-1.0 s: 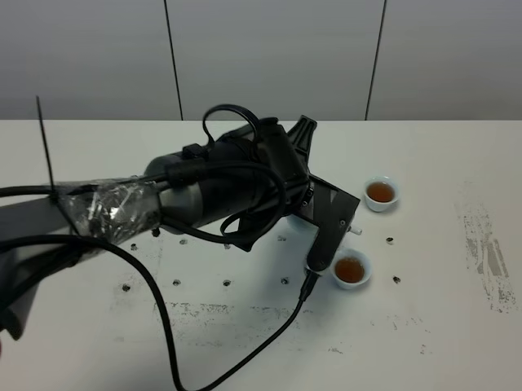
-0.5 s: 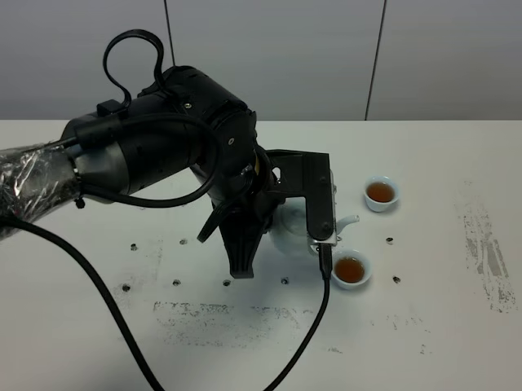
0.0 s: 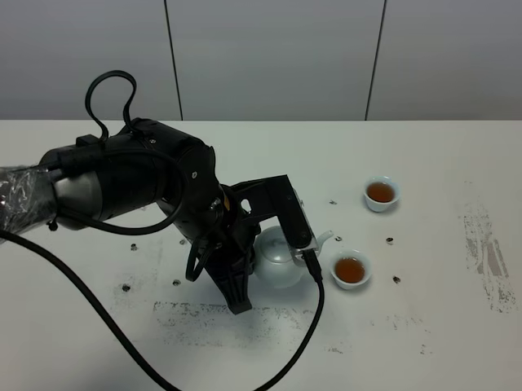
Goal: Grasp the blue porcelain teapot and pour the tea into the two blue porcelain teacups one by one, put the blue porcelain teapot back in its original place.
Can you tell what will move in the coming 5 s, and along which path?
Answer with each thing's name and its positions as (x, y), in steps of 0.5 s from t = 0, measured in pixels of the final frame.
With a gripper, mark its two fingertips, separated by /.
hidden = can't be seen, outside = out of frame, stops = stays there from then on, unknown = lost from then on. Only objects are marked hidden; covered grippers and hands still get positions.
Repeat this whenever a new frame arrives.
pale blue porcelain teapot: (280, 257) (281, 272) (274, 289) (269, 258) (214, 222) (200, 222) (186, 222) stops
black robot gripper: (245, 257)/(250, 266) (249, 277)/(253, 285) (242, 296)/(247, 304) (235, 264)/(240, 272) (187, 237)/(195, 243) (174, 239)/(182, 244) (161, 240)/(169, 245) (156, 242)/(164, 247) (154, 242)/(165, 248) (152, 241)/(168, 249) (150, 240)/(171, 249)

